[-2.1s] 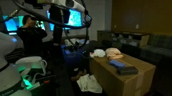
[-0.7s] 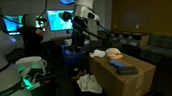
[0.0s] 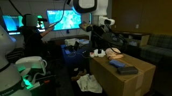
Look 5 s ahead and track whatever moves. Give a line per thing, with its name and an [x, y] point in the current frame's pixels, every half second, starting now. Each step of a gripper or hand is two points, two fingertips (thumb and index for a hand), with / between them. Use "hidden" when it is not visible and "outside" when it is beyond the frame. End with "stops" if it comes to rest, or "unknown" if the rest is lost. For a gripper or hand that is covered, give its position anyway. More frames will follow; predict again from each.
dark gray rectangular block: [128, 70] [128, 70] [128, 70] [128, 70] [128, 70] [128, 71] [128, 72] [130, 72] [132, 73] [135, 74] hidden
human hand with controller on the left: [53, 25]/[55, 27] [55, 28]/[57, 29] [56, 30]/[59, 31] [57, 31]/[59, 32] [57, 33]/[59, 34] [57, 34]/[59, 35] [56, 32]/[58, 33] [54, 30]/[56, 32] [50, 29]/[53, 31] [43, 29]/[46, 31] [39, 35]/[41, 36]
human hand on the right: [46, 41]/[47, 43] [46, 46]/[47, 48] [46, 47]/[48, 49] [46, 47]/[48, 48] [47, 46]/[48, 48] [47, 46]/[49, 48] [47, 46]/[49, 48] [47, 46]/[49, 48] [47, 46]/[49, 48] [47, 47]/[48, 49] [45, 47]/[46, 49]
gripper: [100, 54]/[94, 48] [111, 58]/[104, 53] [120, 63]/[112, 57] [128, 69]/[119, 62] [133, 74]/[123, 67] [136, 78]/[125, 70] [135, 79]/[125, 71] [135, 77]/[127, 72] [135, 74]/[129, 70] [141, 80]/[133, 74] outside

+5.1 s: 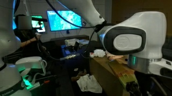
human hand with controller on the left: [38, 35]/[41, 36] [38, 41]/[40, 42] [38, 47]/[40, 48] [37, 49]/[39, 51] [37, 51]/[40, 52] [37, 49]/[39, 51] [37, 45]/[39, 46] [38, 44]/[40, 45] [40, 46]/[42, 47] [40, 48]/[42, 50] [40, 49]/[43, 51]

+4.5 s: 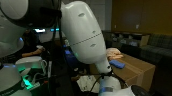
human hand with controller on the left: [40, 49]/[42, 50] [40, 50]/[43, 51] [41, 51]/[43, 52] [41, 50]/[43, 51] [40, 47]/[43, 48] [40, 39]/[42, 41] [42, 34]/[44, 35] [46, 31]/[48, 32] [49, 28]/[51, 30] [52, 29]/[54, 30] [54, 31]/[56, 32]
gripper: outside outside outside outside outside outside outside outside [130, 89]/[123, 81] [121, 76]/[115, 71] [119, 76]/[114, 72]

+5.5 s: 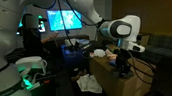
dark gray rectangular block: [122, 73] [126, 75] [124, 73] stops
human hand with controller on the left: [56, 33]/[58, 34] [56, 33]/[58, 34] [56, 33]/[58, 34] [55, 32]/[57, 33] [54, 29]/[56, 30] [55, 29]/[57, 30] [57, 31]/[59, 32] [59, 32]/[61, 33] [60, 33]/[63, 34] stops
human hand on the right: outside outside outside [47, 50]/[48, 51] [48, 49]/[49, 51] [49, 47]/[50, 49] [51, 46]/[53, 48] stops
gripper: [122, 78]/[118, 73] [124, 81]/[122, 75] [123, 78]/[121, 73] [122, 77]/[120, 72] [124, 74]/[122, 67] [122, 65]/[120, 59] [118, 64]/[118, 58] [116, 64]/[118, 59] [115, 65]/[117, 60] [116, 66]/[118, 61] [118, 68]/[121, 63]

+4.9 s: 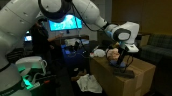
blue sponge: [117, 64] [117, 63] [117, 63] [117, 64] [117, 63] [115, 62] [112, 61] [108, 61] [104, 72] [103, 88] hidden
human hand with controller on the left: [61, 34]/[63, 35] [60, 33]/[62, 34] [59, 32]/[61, 34] [58, 33]/[60, 34] [58, 31]/[60, 32] [56, 30]/[58, 31] [52, 28]/[54, 30] [46, 27]/[48, 28] [43, 32]/[45, 33] [43, 38]/[45, 40] [43, 44]/[45, 45]
human hand on the right: [52, 46]/[54, 48] [52, 46]/[54, 48] [52, 46]/[54, 48] [52, 46]/[53, 48] [52, 46]/[53, 48] [52, 47]/[53, 49] [52, 47]/[53, 49] [52, 47]/[53, 49] [51, 47]/[52, 49] [49, 47]/[51, 49] [49, 47]/[50, 50]
gripper: [118, 68]/[121, 63] [119, 68]/[121, 63] [119, 68]/[121, 63] [118, 67]/[119, 63] [117, 67]/[118, 64] [116, 64]/[116, 62] [114, 62]/[114, 61] [109, 62]/[109, 60] [104, 71]/[104, 70] [106, 93]/[107, 90] outside

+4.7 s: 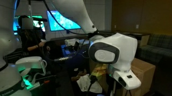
human hand with controller on the left: [43, 42]/[45, 43] [43, 46]/[45, 47] [42, 47]/[45, 49] [42, 48]/[45, 49] [42, 45]/[44, 46] [42, 43]/[44, 44] [43, 42]/[45, 44] [44, 43]/[46, 44] [44, 43]/[46, 45] [43, 44]/[45, 45] [42, 45]/[45, 46]

